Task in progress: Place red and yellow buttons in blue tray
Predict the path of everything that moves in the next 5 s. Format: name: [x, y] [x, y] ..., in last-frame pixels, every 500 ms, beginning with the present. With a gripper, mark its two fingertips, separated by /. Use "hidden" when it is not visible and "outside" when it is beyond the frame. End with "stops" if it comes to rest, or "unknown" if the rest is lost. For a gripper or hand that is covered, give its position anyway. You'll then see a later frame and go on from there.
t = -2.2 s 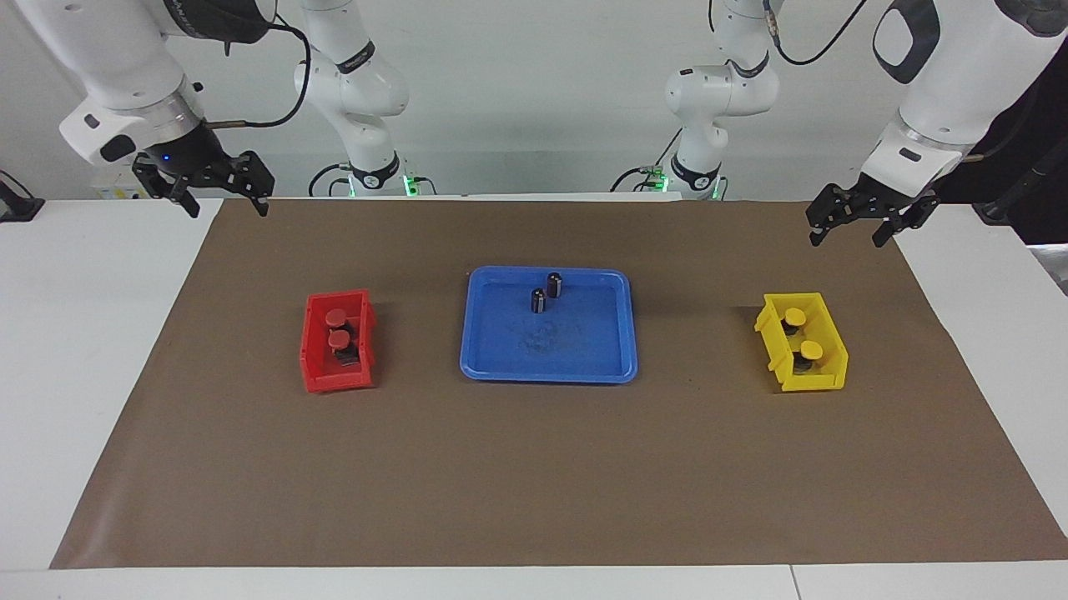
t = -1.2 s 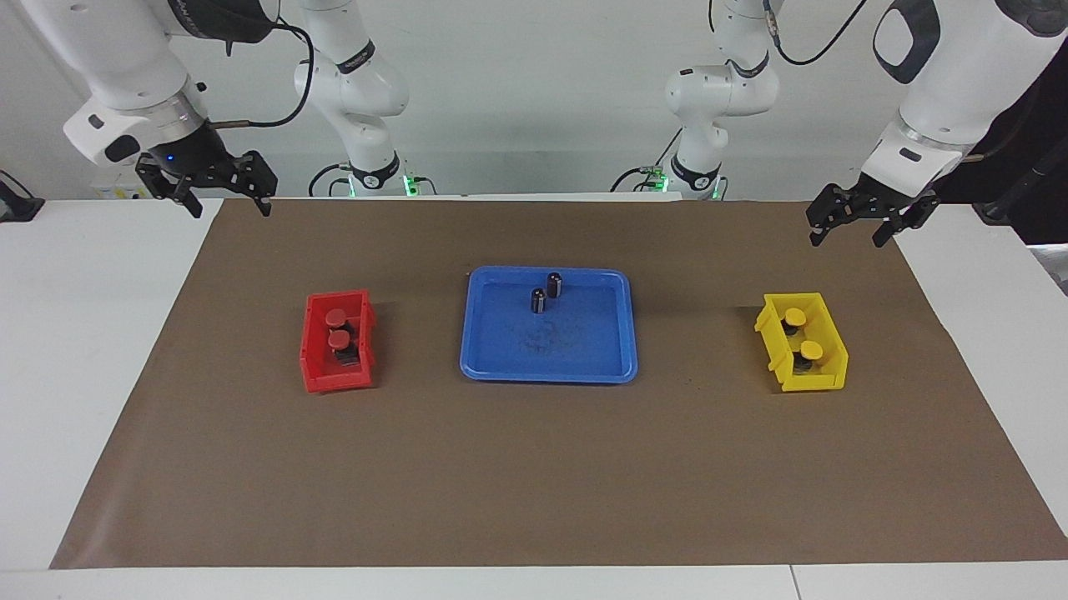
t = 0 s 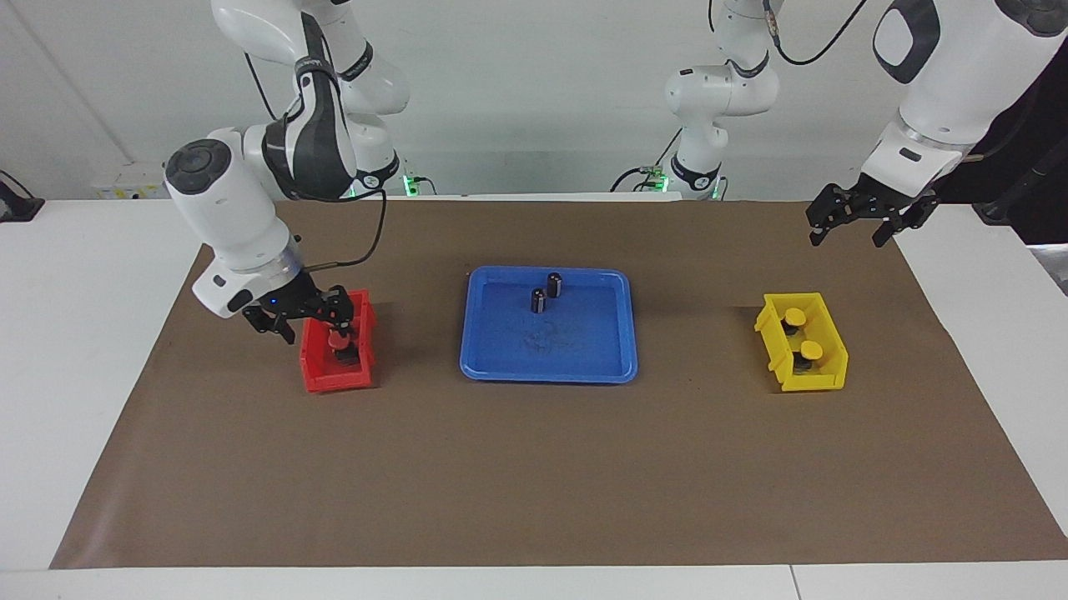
red push button: [342, 347] [342, 347] [342, 347] [342, 347] [342, 347] [367, 330] [459, 324] [533, 328] [537, 337] stops
yellow push button: [806, 355] [806, 355] [806, 355] [806, 355] [806, 355] [806, 355] [806, 355] [806, 355] [806, 355] [807, 356] [762, 351]
robot's left gripper: [819, 241]/[877, 242] [819, 241]/[877, 242] [807, 241]/[866, 243] [816, 237]/[874, 238] [814, 239]/[870, 235] [817, 243]/[873, 239] [855, 280]/[905, 273] [824, 341]/[859, 337] [809, 360]/[842, 356] [796, 360]/[827, 357] [819, 356]/[839, 354]
robot's right gripper: [293, 340]/[342, 334] [315, 349]/[348, 345] [323, 349]/[354, 346] [324, 349]/[355, 345] [331, 347]/[352, 345] [315, 323]/[338, 319] [467, 322]/[490, 321] [528, 331]/[548, 332] [525, 336]/[551, 337] [465, 333]/[500, 334] [326, 306]/[361, 300]

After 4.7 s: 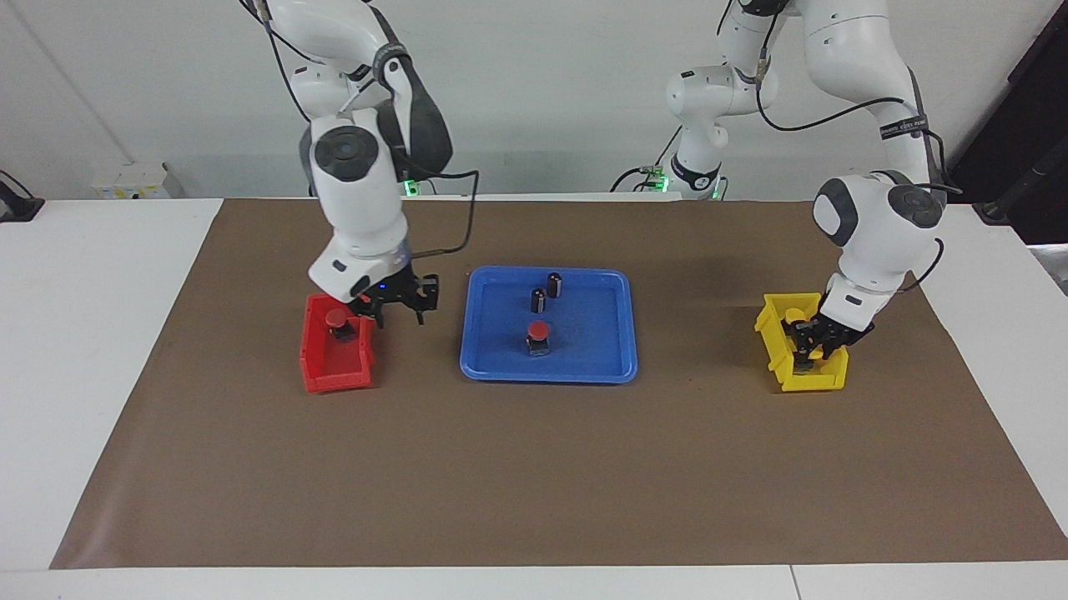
red push button: [339, 325] [339, 325] [339, 325] [339, 325] [338, 323] [326, 311] [424, 315] [478, 330] [487, 332] stops
yellow push button: [808, 357] [728, 346] [648, 336] [579, 333] stops
robot's left gripper: [804, 360]/[823, 357] [813, 346]/[836, 345] [640, 333]/[662, 331] [568, 335]/[588, 335] [563, 342]/[588, 341] [593, 327]/[639, 322] [706, 323]/[756, 318] [781, 326]/[829, 324] [783, 321]/[819, 320] stops
robot's right gripper: [383, 324]/[420, 321] [319, 313]/[353, 306] [322, 325]/[353, 317] [322, 326]/[352, 319] [328, 325]/[352, 319] [313, 314]/[335, 309] [410, 314]/[433, 311] [473, 333]/[494, 331] [476, 333]/[497, 331] [476, 328]/[501, 325] [427, 325]/[477, 324]

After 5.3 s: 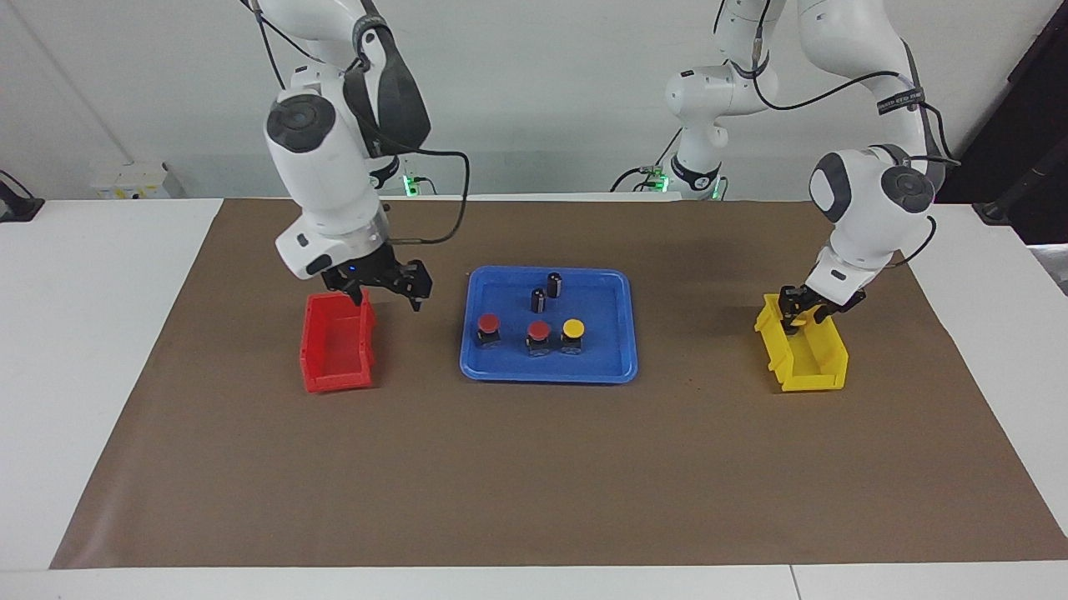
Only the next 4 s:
yellow push button: [794, 322] [795, 323] [708, 309] [609, 327] [611, 336] stops
robot's left gripper: [788, 322]/[818, 321] [802, 323]/[822, 322] [715, 304]/[736, 299] [603, 327]/[622, 322] [606, 334]/[624, 329] [609, 336]/[627, 331] [611, 335]/[650, 325] [678, 297]/[727, 290] [771, 262]/[822, 253]
robot's right gripper: [359, 301]/[412, 306] [251, 237]/[310, 241] [224, 227]/[286, 228] stops

